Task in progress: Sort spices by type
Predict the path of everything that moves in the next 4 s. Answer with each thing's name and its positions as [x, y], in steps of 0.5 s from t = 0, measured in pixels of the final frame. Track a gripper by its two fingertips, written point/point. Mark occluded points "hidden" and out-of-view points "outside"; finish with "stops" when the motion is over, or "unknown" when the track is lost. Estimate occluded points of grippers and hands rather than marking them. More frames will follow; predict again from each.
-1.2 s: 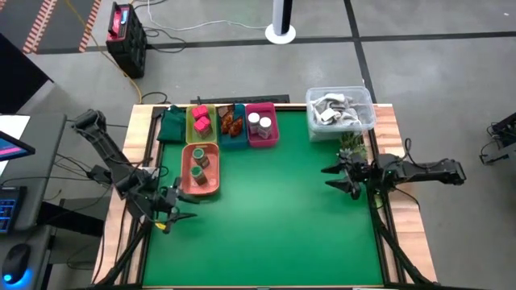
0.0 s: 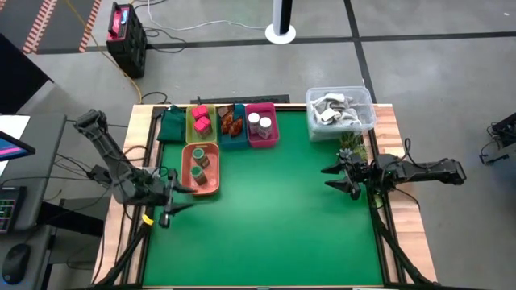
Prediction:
robot's left gripper: [198, 195]/[196, 206] [204, 190]/[200, 200] [201, 187]/[198, 197] [202, 183]/[199, 192] stops

